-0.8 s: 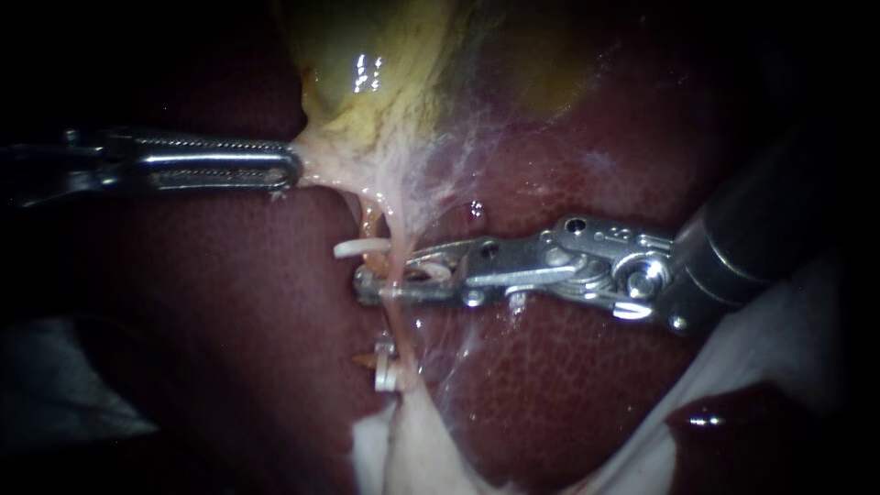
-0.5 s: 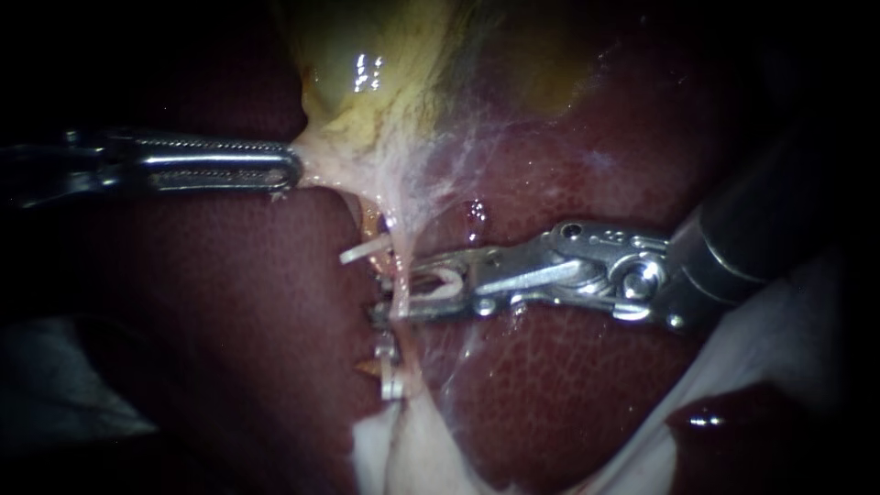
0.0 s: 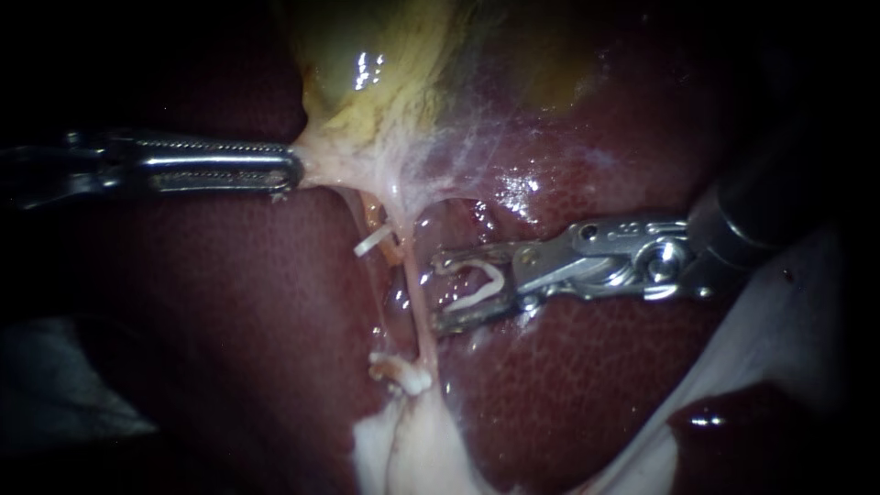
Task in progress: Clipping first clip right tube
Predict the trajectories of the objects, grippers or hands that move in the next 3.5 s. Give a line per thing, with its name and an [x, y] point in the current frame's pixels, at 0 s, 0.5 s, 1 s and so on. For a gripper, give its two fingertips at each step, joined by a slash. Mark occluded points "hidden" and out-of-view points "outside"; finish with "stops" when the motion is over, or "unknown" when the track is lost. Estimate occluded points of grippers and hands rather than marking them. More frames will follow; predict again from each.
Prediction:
white surgical clip: [472, 285] [496, 279] [491, 297] [458, 297] [426, 330] [395, 363] [395, 367] [388, 374]
thin pink tube: [419, 297] [418, 297] [415, 296] [414, 296] [406, 300] [399, 304] stops
right gripper: [433, 264]/[432, 329] [458, 256]/[454, 322] [445, 279]/[447, 341] [415, 278]/[411, 340] [383, 312]/[382, 372] [351, 346]/[352, 404] [347, 356]/[349, 408] [339, 373]/[343, 395]

